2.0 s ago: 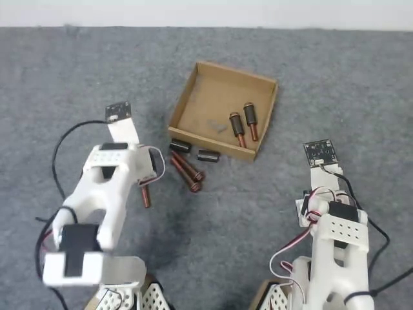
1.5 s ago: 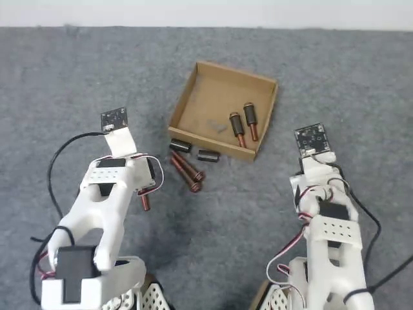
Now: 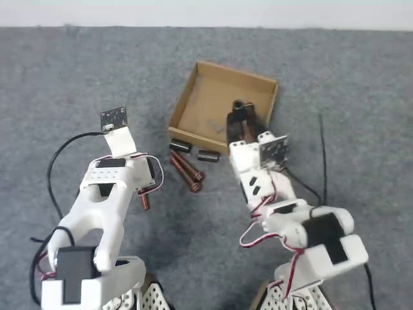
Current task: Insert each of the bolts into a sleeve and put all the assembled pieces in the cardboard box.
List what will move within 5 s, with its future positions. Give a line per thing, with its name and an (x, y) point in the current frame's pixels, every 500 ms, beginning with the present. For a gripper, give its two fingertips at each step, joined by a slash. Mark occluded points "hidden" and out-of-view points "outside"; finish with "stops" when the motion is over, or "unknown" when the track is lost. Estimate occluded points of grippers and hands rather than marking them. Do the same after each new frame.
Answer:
copper bolt: (143, 189) (142, 189) (149, 177) (166, 149) (183, 120) (192, 113) (196, 120) (199, 127) (202, 133) stops
black sleeve: (239, 110) (227, 135) (218, 151) (214, 155) (210, 158) hidden hidden hidden hidden hidden hidden
left gripper: (136, 177)/(144, 175) (136, 177)/(144, 175) (143, 166)/(152, 165) (160, 139)/(170, 139) (177, 112)/(188, 112) (186, 105)/(197, 107) (189, 113)/(202, 115) (193, 120)/(206, 123) (195, 126)/(208, 129) stops
right gripper: (232, 112)/(247, 108) (220, 139)/(235, 134) (211, 156)/(226, 150) (207, 160)/(222, 153) (203, 163)/(217, 156) stops

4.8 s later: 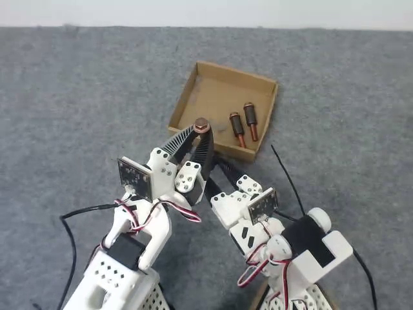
copper bolt: (202, 134) (206, 132) (205, 131) (206, 136) (206, 145) (206, 149) (206, 153) (206, 156) (207, 158) (208, 160) (209, 162)
left gripper: (196, 127)/(208, 130) (199, 124)/(211, 127) (198, 123)/(210, 127) (199, 128)/(211, 131) (199, 137)/(212, 140) (199, 141)/(216, 145) (198, 144)/(221, 149) (197, 147)/(225, 152) (197, 145)/(224, 150) (196, 142)/(222, 148) (190, 141)/(216, 146)

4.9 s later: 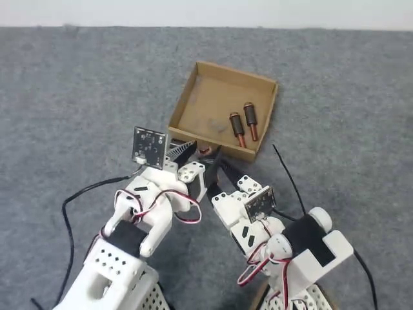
copper bolt: (208, 161) (209, 163) (211, 163) (215, 149) (219, 132) (223, 120) (227, 112) hidden hidden (235, 127) (234, 126)
black sleeve: (208, 160) (208, 161) (210, 161) (214, 147) (218, 129) (222, 116) (225, 106) hidden hidden hidden (234, 119)
left gripper: (196, 141)/(221, 146) (168, 141)/(195, 145) (124, 150)/(150, 146) (113, 160)/(131, 156) (111, 171)/(120, 169) (110, 175)/(116, 174) (110, 175)/(116, 174) (110, 175)/(116, 174) (110, 175)/(116, 174) (110, 175)/(115, 174) (107, 175)/(112, 174)
right gripper: (202, 165)/(216, 158) (202, 165)/(216, 158) (205, 164)/(218, 157) (208, 150)/(222, 144) (212, 134)/(226, 128) (216, 121)/(230, 117) (220, 112)/(233, 108) (224, 116)/(237, 112) (228, 123)/(241, 119) (224, 126)/(242, 120) (209, 144)/(224, 135)

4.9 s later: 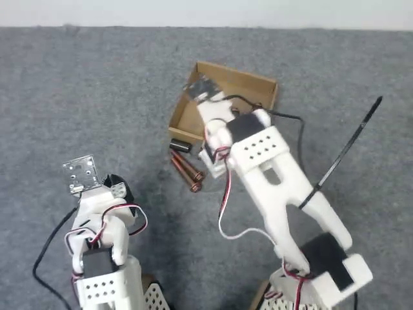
left gripper: (107, 175)/(112, 174) (106, 175)/(111, 174) (106, 175)/(111, 174) (106, 175)/(111, 174) (106, 175)/(111, 174) (106, 175)/(111, 174) (106, 175)/(111, 174) (106, 175)/(111, 174) (106, 175)/(111, 174) (105, 171)/(110, 171) (102, 162)/(107, 161)
right gripper: (211, 139)/(227, 131) (200, 163)/(213, 150) (202, 163)/(213, 149) (204, 162)/(213, 149) (206, 161)/(212, 149) (217, 158)/(225, 148) (241, 156)/(250, 148) (274, 174)/(285, 167) (298, 192)/(310, 188) (305, 194)/(317, 193) (304, 193)/(316, 192)

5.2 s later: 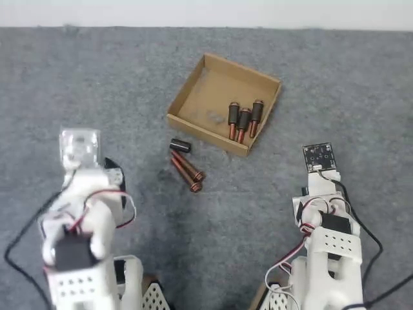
copper bolt: (186, 175) (186, 175) (186, 175) (183, 176) (177, 177) (169, 181) (163, 186) (161, 187) (157, 190) (154, 193) (152, 194)
left gripper: (101, 159)/(106, 158) (132, 161)/(138, 161) (164, 163)/(170, 165) (180, 165)/(186, 167) (172, 166)/(178, 169) (161, 168)/(166, 171) (153, 167)/(159, 171) (157, 167)/(163, 172) (156, 174)/(161, 180) (155, 181)/(159, 187) (149, 183)/(156, 187)

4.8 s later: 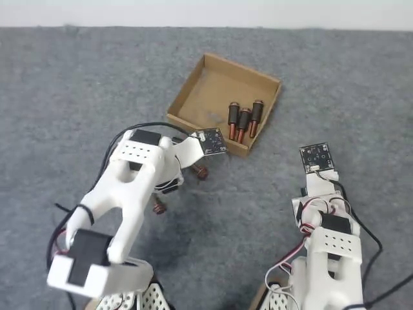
copper bolt: (152, 194) (152, 194) (152, 194) (158, 192) (168, 189) (218, 198) (203, 212) (203, 207) (203, 201) (202, 196) (199, 194)
left gripper: (155, 185)/(158, 192) (140, 180)/(154, 180) (135, 180)/(152, 176) (149, 179)/(161, 178) (172, 175)/(179, 180) (226, 186)/(231, 192) (214, 199)/(219, 205) (205, 198)/(211, 203) (197, 198)/(204, 201) (189, 196)/(197, 198) (183, 192)/(190, 193)

